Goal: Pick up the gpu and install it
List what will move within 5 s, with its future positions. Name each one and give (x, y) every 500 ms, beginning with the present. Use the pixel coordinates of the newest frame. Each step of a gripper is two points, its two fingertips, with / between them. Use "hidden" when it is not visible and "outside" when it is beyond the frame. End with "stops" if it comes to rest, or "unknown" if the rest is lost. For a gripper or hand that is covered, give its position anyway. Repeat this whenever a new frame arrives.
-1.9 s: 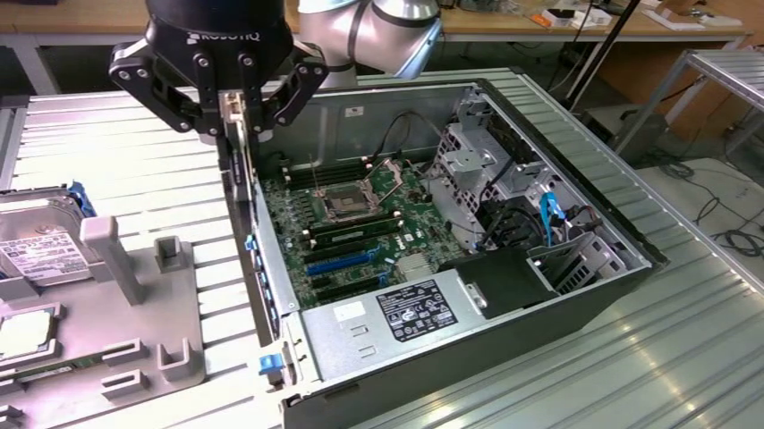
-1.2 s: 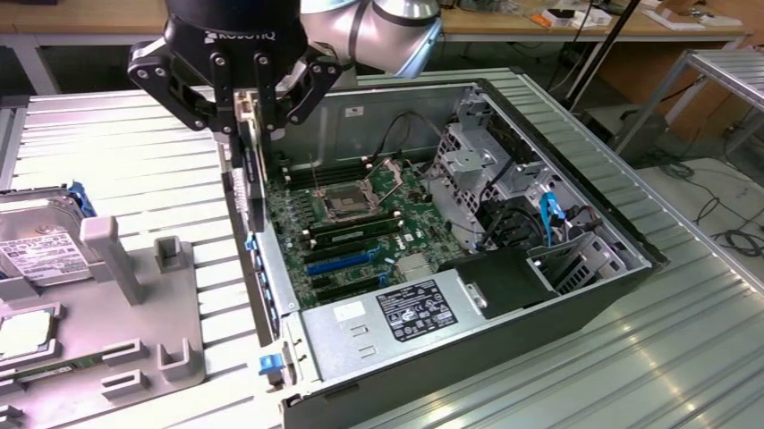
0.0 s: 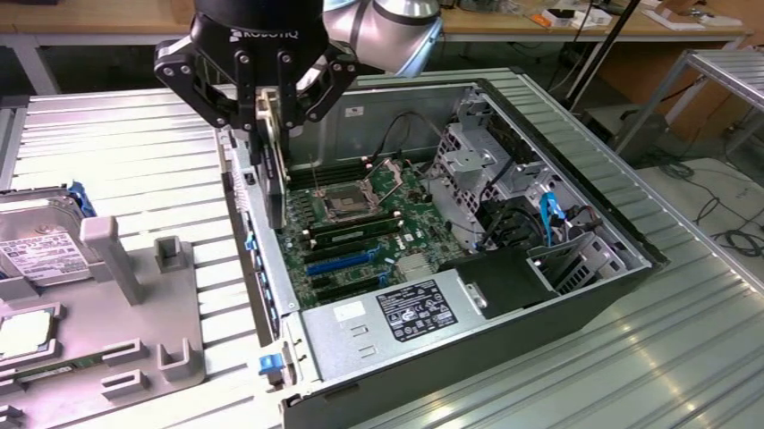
graphics card: (270, 158) (281, 157) (288, 156) (294, 155) (300, 154) (309, 153) (321, 152) (335, 150) (349, 148) (362, 145) (376, 143)
gripper: (281, 154)/(260, 156) (291, 152)/(270, 154) (300, 150)/(279, 152) (304, 150)/(283, 151) (308, 149)/(288, 151) (319, 147)/(299, 149) (333, 145)/(313, 147) (345, 143)/(326, 145) (357, 141)/(339, 143) (373, 139)/(356, 140) (382, 137)/(365, 139)

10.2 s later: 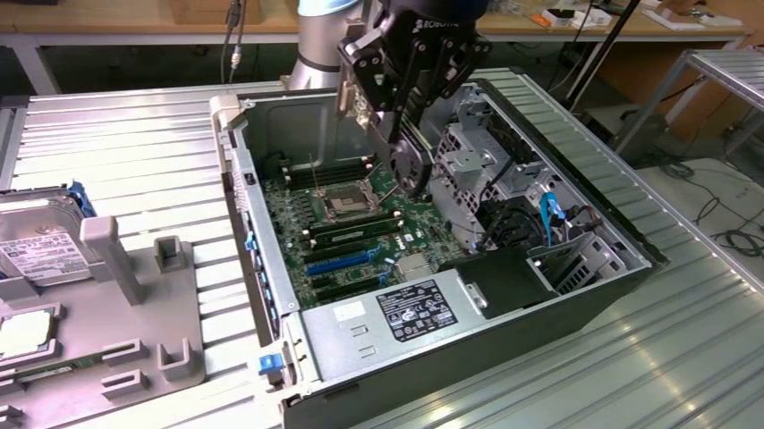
graphics card: (393, 135) (392, 134) (391, 134) (389, 133) (388, 132) (387, 132) (385, 131) (383, 131) (381, 130) stops

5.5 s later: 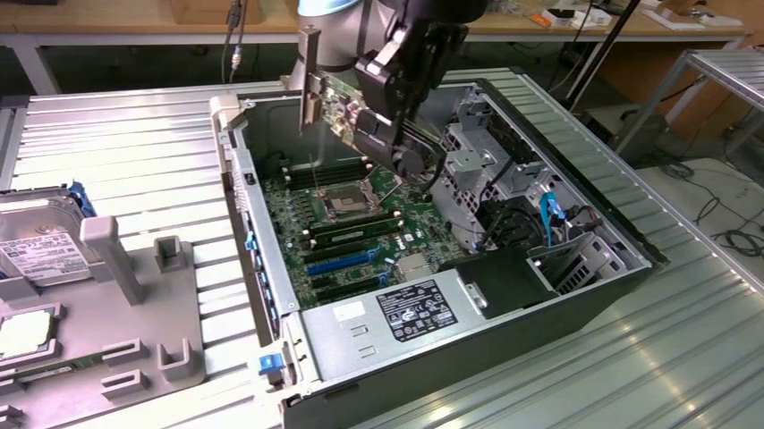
graphics card: (374, 127) (371, 128) (369, 129) (367, 130) (365, 131) (369, 131) (374, 131) (378, 133) (383, 135) stops
gripper: (398, 129)/(388, 137) (396, 129)/(388, 138) (396, 129)/(388, 138) (394, 129)/(388, 139) (394, 129)/(390, 139) (399, 128)/(397, 139) (407, 127)/(406, 138) (410, 126)/(410, 138) (413, 126)/(415, 138) stops

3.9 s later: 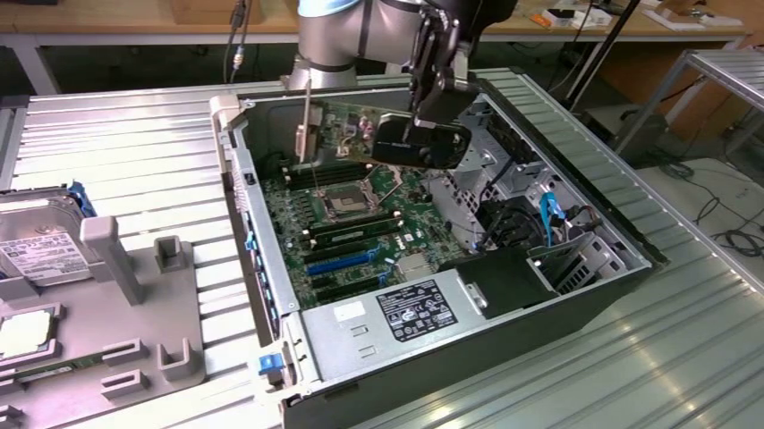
graphics card: (382, 135) (385, 136) (387, 137) (390, 139) (393, 140) (396, 143) (398, 144) (400, 145) (402, 146) stops
gripper: (412, 126)/(414, 138) (414, 126)/(417, 138) (416, 126)/(420, 138) (417, 126)/(422, 138) (419, 126)/(426, 138) (421, 126)/(428, 138) (422, 127)/(431, 138) (423, 127)/(433, 138) stops

